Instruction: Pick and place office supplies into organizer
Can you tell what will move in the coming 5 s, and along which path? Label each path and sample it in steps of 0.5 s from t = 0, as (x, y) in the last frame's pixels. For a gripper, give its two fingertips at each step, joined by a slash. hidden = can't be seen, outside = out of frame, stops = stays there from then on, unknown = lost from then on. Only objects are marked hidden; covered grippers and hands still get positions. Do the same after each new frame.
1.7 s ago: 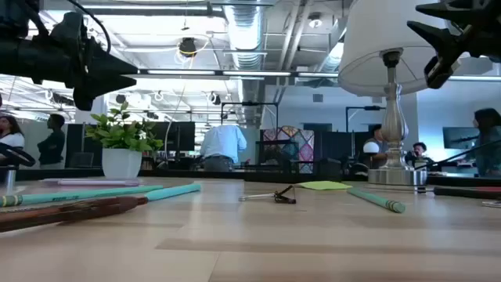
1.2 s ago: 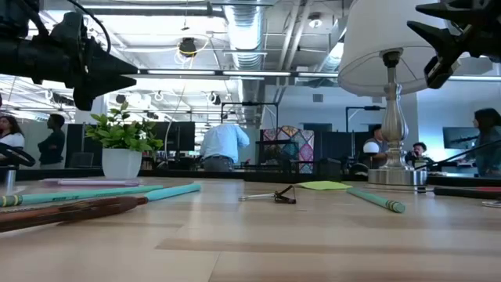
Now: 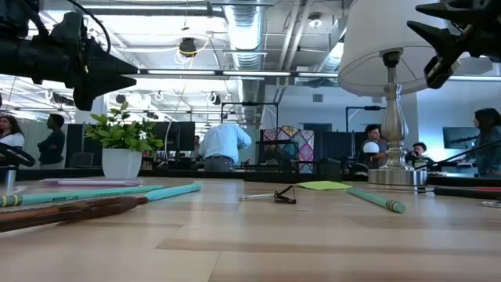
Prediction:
robot's left gripper: (137, 84)/(138, 74) (137, 78)/(135, 66) outside (171, 22)/(172, 11) (167, 93)/(172, 87) (117, 86)/(118, 82) (118, 140)/(119, 136) (118, 160)/(119, 154) (115, 184)/(118, 183) (118, 192)/(121, 192) (121, 196)/(125, 199)
robot's right gripper: (416, 11)/(408, 23) (416, 11)/(408, 23) (416, 11)/(408, 23) (410, 9)/(403, 21) (405, 14)/(400, 26) (390, 5)/(386, 17) (364, 11)/(363, 24) (350, 14)/(349, 26) (348, 19)/(347, 31) stops

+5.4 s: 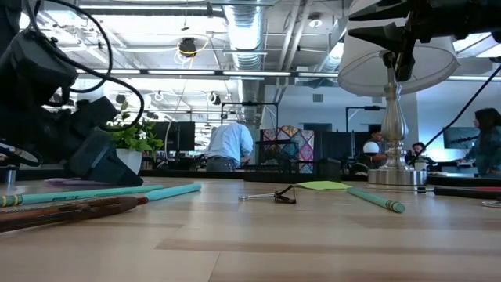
purple pen: (95, 182) (89, 183) (108, 181) (183, 143) (238, 111) (266, 108) (284, 109) (294, 112) (297, 83) (310, 26) (315, 6)
robot's left gripper: (124, 196)/(129, 200) (125, 196)/(129, 197) (154, 185)/(156, 184) (218, 143)/(220, 142) (271, 65)/(272, 64) (282, 85)/(283, 84) (297, 97)/(298, 96) (304, 100)/(305, 99) (307, 62)/(307, 61) outside outside
robot's right gripper: (348, 20)/(347, 32) (348, 21)/(347, 33) (348, 21)/(347, 33) (348, 21)/(347, 33) (348, 20)/(347, 32) (347, 22)/(347, 33) (342, 29)/(343, 40) (341, 29)/(342, 40) (349, 47)/(351, 55) (336, 37)/(338, 46) (310, 15)/(313, 22)

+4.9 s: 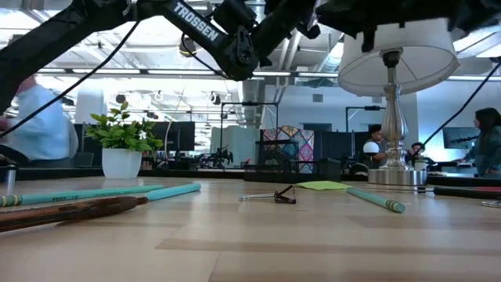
purple pen: (315, 5) (312, 7) (313, 7) (317, 6) (307, 1) hidden hidden hidden hidden (293, 62) (293, 71)
robot's left gripper: outside outside outside outside outside outside outside outside outside (315, 32)/(315, 32) (300, 56)/(300, 55)
robot's right gripper: (313, 14)/(315, 21) (310, 10)/(313, 18) (313, 6)/(316, 13) (316, 19)/(319, 25) outside/(324, 3) outside outside outside outside outside outside

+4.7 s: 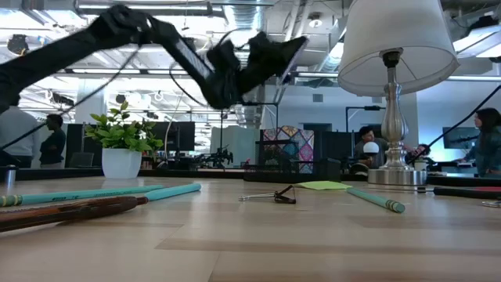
purple pen: (293, 62) (292, 77) (292, 91) (292, 101) (293, 102) (294, 103) (292, 82) (288, 47) (284, 12) hidden hidden
robot's left gripper: (303, 38)/(303, 37) (300, 72)/(299, 71) (307, 84)/(306, 83) (304, 65)/(303, 64) (303, 85)/(303, 84) (313, 86)/(313, 85) (297, 33)/(296, 32) outside outside outside outside
robot's right gripper: outside outside outside outside outside outside outside outside outside (303, 1)/(307, 5) outside

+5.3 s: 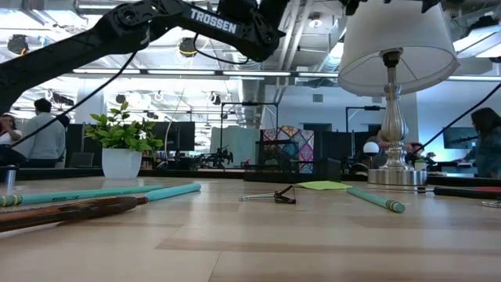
purple pen: hidden hidden hidden hidden hidden (294, 44) (283, 96) (283, 112) (249, 107) (247, 102) (249, 108)
robot's left gripper: outside outside outside outside outside (307, 3)/(306, 2) (307, 85)/(307, 83) (308, 106)/(308, 105) (270, 116)/(271, 116) stops
robot's right gripper: outside outside outside outside (302, 0)/(300, 9) outside outside outside/(356, 4) (356, 3)/(355, 8) (339, 15)/(337, 23) (338, 19)/(335, 30)

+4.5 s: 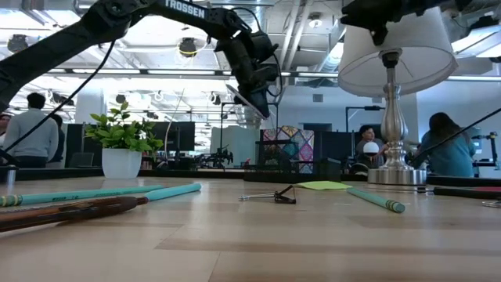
purple pen: (247, 102) (249, 108) (252, 115) (252, 120) (252, 128) (249, 139) (246, 149) (244, 156) stops
black mesh desk organizer: (291, 163) (291, 163) (291, 163) (291, 163) (291, 163) (282, 163) (272, 162) stops
robot's left gripper: (265, 115)/(265, 115) (268, 113)/(268, 113) (274, 127)/(274, 127) (270, 131)/(270, 131) (271, 143)/(272, 143) (243, 149)/(243, 149) (256, 148)/(256, 148) (262, 141)/(263, 141) (233, 74)/(234, 70) outside (97, 48)/(102, 39)
robot's right gripper: (339, 15)/(337, 23) (338, 19)/(335, 30) (342, 68)/(342, 83) (285, 61)/(288, 82) (269, 65)/(272, 84) (269, 65)/(272, 84) (268, 66)/(271, 85) (268, 66)/(271, 84) (286, 73)/(289, 93) (327, 55)/(329, 80) (296, 53)/(298, 76)

